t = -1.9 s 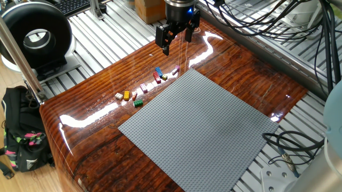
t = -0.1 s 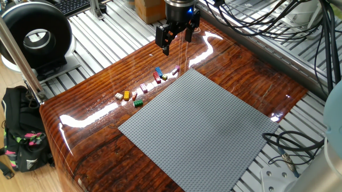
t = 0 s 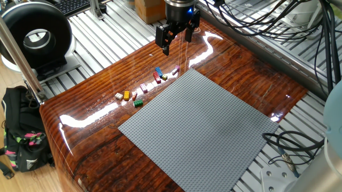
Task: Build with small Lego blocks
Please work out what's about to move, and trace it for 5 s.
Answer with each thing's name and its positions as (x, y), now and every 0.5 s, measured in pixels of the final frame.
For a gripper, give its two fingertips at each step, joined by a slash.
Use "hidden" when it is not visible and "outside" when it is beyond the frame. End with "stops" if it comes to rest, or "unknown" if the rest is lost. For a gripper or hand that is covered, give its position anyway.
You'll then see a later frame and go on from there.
gripper: (165, 54)/(186, 43) (165, 54)/(186, 43) (165, 54)/(186, 43) (173, 50)/(173, 49) (170, 50)/(171, 50) (161, 52)/(162, 52) (156, 55)/(156, 54) (155, 58)/(155, 57) (158, 58)/(158, 58) (161, 55)/(161, 54) (163, 58)/(164, 57)

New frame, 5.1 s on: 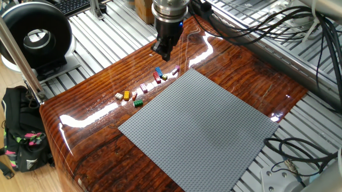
gripper: (164, 60)/(165, 60) (160, 64)/(162, 63) (134, 64)/(135, 63) (126, 73)/(127, 71) (129, 81)/(131, 74) (122, 91)/(124, 85) (125, 91)/(128, 85) (130, 97)/(132, 89) (132, 98)/(134, 90) (137, 102)/(138, 95) (137, 104)/(137, 96)

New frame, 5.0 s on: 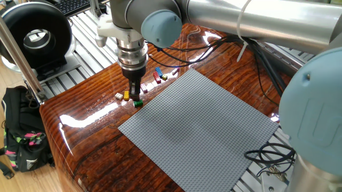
gripper: (136, 101)/(137, 94) (138, 104)/(138, 95) (136, 105)/(136, 97) (137, 106)/(137, 97) (139, 106)/(139, 98) (138, 107)/(138, 99) (138, 109)/(138, 101) (138, 109)/(137, 102) (138, 108)/(138, 101) (138, 106)/(138, 103) (138, 103)/(138, 103)

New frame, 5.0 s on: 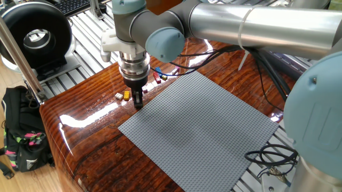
green Lego brick: (138, 103) (139, 102) (145, 94) (145, 94) (152, 93) (156, 93) (159, 94) (161, 95) (164, 98) stops
gripper: (138, 108)/(138, 102) (138, 106)/(138, 104) (138, 102)/(138, 101) (144, 95)/(144, 95) (146, 90)/(146, 89) (146, 88)/(146, 87) (153, 93)/(153, 92) (161, 94)/(161, 94) (158, 91)/(159, 91) (158, 94)/(159, 93) (160, 96)/(161, 96)

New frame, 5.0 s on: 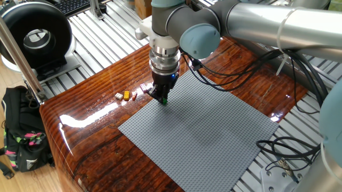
gripper: (162, 101)/(162, 100) (163, 100)/(163, 100) (162, 100)/(163, 100) (162, 100)/(162, 100) (163, 101)/(163, 101) (163, 101)/(163, 101) (163, 101)/(164, 101) (164, 102)/(164, 102) (161, 107)/(171, 99) (165, 104)/(168, 102) (158, 99)/(159, 99)

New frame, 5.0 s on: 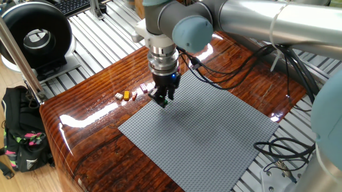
gripper: (161, 108)/(171, 99) (165, 102)/(166, 102) (158, 99)/(158, 99) (160, 99)/(160, 98) (161, 98)/(161, 98) (161, 99)/(161, 98) (161, 100)/(162, 99) (163, 99)/(163, 98) (159, 98)/(160, 97) (145, 89)/(145, 89) (138, 83)/(138, 83)

